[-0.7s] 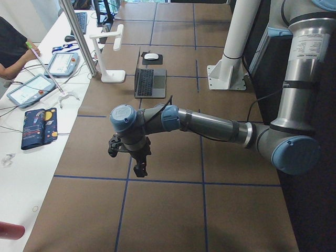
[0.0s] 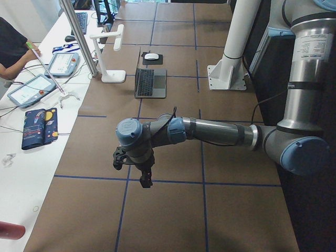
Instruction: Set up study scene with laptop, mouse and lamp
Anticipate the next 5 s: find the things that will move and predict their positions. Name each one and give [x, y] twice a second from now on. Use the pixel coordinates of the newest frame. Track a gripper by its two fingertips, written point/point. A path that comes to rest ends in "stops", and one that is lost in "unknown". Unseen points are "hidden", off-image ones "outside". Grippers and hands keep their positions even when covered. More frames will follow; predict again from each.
robot's left gripper: [151, 185]/[153, 165] [152, 187]/[156, 168] [156, 176]/[158, 157] [158, 176]/[162, 158] [162, 179]/[166, 161] [163, 178]/[166, 160] [162, 177]/[166, 158] [163, 176]/[166, 158] [163, 175]/[166, 156] [163, 180]/[165, 161] [165, 186]/[166, 166]

